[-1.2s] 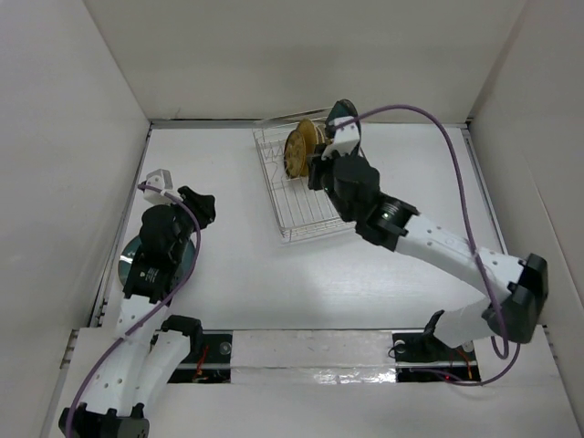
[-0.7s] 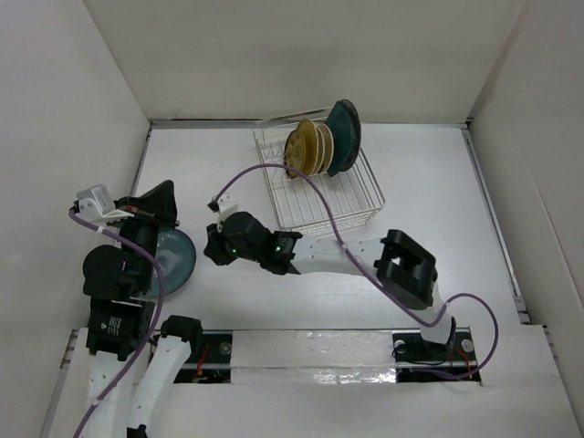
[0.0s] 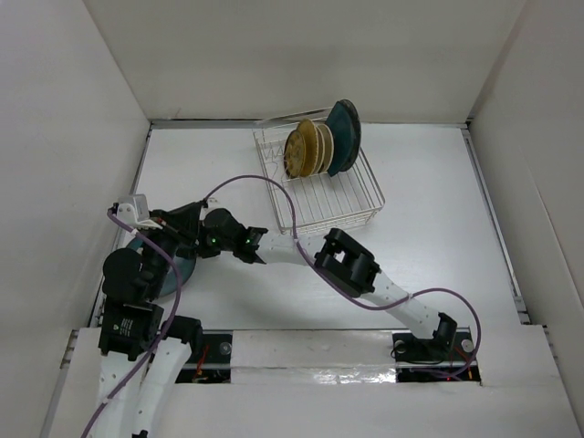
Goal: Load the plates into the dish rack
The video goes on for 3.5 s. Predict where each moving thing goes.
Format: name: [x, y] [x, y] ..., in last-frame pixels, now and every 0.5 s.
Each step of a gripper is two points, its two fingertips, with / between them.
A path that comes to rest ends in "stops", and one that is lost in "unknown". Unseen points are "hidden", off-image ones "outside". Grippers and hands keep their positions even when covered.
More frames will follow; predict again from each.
teal speckled round plate: [157, 262] [158, 266] [193, 240] [285, 124] [287, 133] [285, 144] stops
robot's left gripper: [195, 202]/[199, 201] [196, 204]/[200, 204] [186, 199]/[194, 200] [199, 206]/[208, 207] [202, 206]/[212, 207] [202, 206]/[213, 207] [198, 205]/[218, 206] [196, 202]/[220, 203]
robot's right gripper: [178, 255]/[193, 253] [188, 259]/[188, 259] [207, 237]/[207, 237] [305, 129]/[305, 129] [308, 131]/[308, 131] [290, 146]/[294, 145] [283, 135]/[314, 132] [359, 168]/[386, 169]

